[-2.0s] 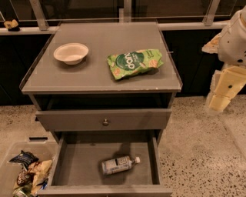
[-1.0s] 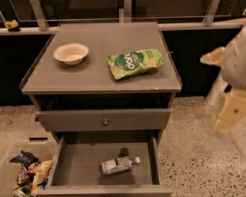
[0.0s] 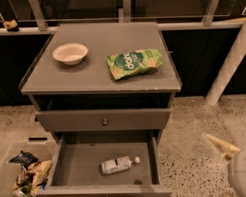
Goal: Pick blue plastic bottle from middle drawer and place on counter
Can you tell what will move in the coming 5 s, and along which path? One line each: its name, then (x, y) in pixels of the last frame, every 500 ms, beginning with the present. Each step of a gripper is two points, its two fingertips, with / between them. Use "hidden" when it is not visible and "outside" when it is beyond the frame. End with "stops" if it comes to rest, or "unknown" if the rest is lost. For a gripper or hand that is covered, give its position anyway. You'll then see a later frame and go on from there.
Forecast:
robot gripper: (203, 135)/(219, 195) (180, 172)/(196, 195) (164, 184)/(179, 195) (152, 179)/(166, 195) (142, 166)/(157, 195) (132, 154)/(148, 195) (129, 150)/(145, 195) (124, 143)/(136, 191) (119, 135)/(127, 178) (112, 136)/(120, 179) (106, 137)/(114, 179)

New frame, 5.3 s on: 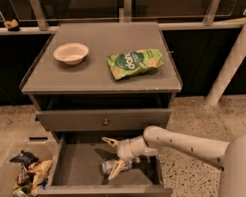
robot gripper: (102, 138)/(109, 179) (101, 139)/(108, 180) (100, 140)/(108, 181) (103, 141)/(110, 183) (105, 141)/(111, 183) (109, 140)/(114, 181) (117, 139)/(120, 177) (117, 140)/(120, 178) (119, 141)/(121, 177) (120, 143)/(120, 175) (118, 148)/(118, 170)

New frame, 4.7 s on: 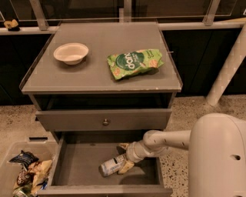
blue plastic bottle: (118, 163) (117, 160) (117, 159) (116, 161) (115, 162) (115, 163) (117, 165) (125, 163) (130, 158) (134, 153) (141, 144)
robot gripper: (119, 145)/(119, 173) (118, 149)/(118, 169) (118, 151)/(117, 167) (117, 152)/(116, 169) (117, 152)/(116, 171) (118, 152)/(116, 173) (120, 155)/(118, 175) (129, 152)/(126, 174) (134, 148)/(132, 170) (138, 143)/(136, 165) (145, 134)/(143, 156)

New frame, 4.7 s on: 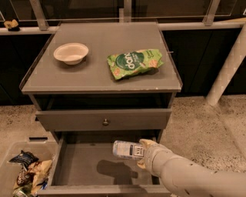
blue plastic bottle: (135, 151) (144, 140) (149, 136) (155, 136) (165, 137) (156, 132) (147, 127) (145, 130) (138, 139) (127, 144) (121, 138)
robot gripper: (140, 141)/(137, 164) (148, 130)/(145, 152) (154, 126)/(150, 148) (159, 126)/(156, 148) (170, 126)/(166, 150) (160, 121)/(158, 144) (150, 115)/(150, 138) (147, 118)/(148, 141) (139, 127)/(142, 152) (127, 131)/(133, 159) (121, 123)/(127, 152)

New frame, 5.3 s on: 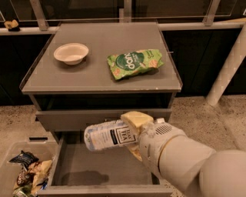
blue plastic bottle: (121, 132) (123, 100) (126, 84) (130, 80) (135, 75) (134, 47) (134, 19) (134, 17) (138, 8) (139, 21) (138, 40)
robot gripper: (121, 117)/(128, 147) (122, 84)/(129, 113) (125, 68)/(131, 97) (129, 63)/(135, 92) (133, 58)/(140, 87) (132, 31)/(139, 60) (131, 3)/(138, 32) (132, 3)/(138, 30) (135, 0)/(140, 21) (137, 8)/(142, 31) (136, 28)/(142, 49)

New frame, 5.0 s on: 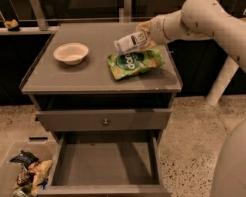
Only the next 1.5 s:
blue plastic bottle: (138, 40) (134, 47) stops
robot gripper: (136, 28)/(142, 49) (132, 36)/(137, 56) stops

